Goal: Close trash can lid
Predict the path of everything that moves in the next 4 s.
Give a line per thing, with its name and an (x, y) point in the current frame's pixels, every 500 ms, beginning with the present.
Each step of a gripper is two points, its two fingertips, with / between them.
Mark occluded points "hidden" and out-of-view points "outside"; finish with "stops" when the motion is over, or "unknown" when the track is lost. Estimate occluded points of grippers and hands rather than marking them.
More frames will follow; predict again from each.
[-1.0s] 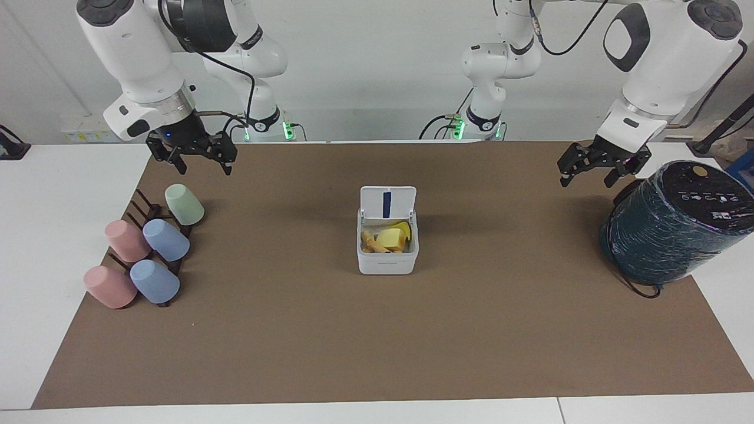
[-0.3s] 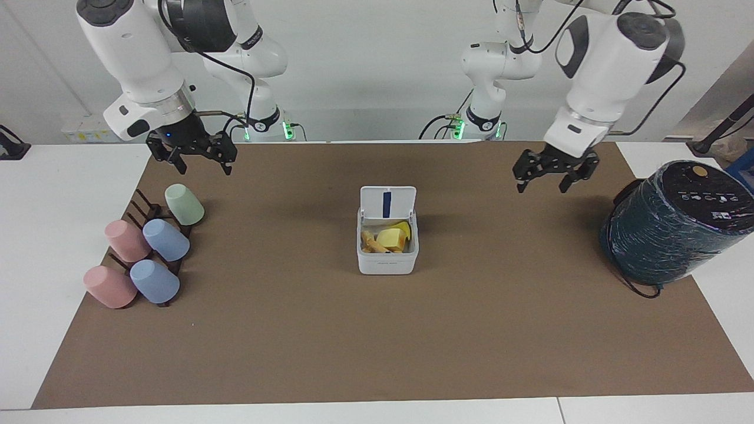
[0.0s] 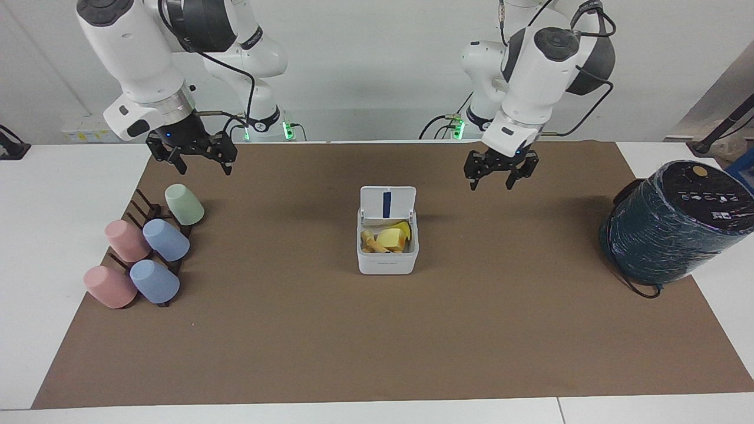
white trash can lid: (388, 203) (388, 203) (388, 203) (388, 215) (388, 224) stops
right gripper: (472, 190)/(509, 188) (432, 180)/(440, 180) (406, 190)/(410, 190) (404, 217)/(408, 217) (399, 238)/(403, 238) (396, 250)/(399, 250) (394, 250)/(397, 250) (421, 232)/(425, 232) (507, 212)/(513, 212)

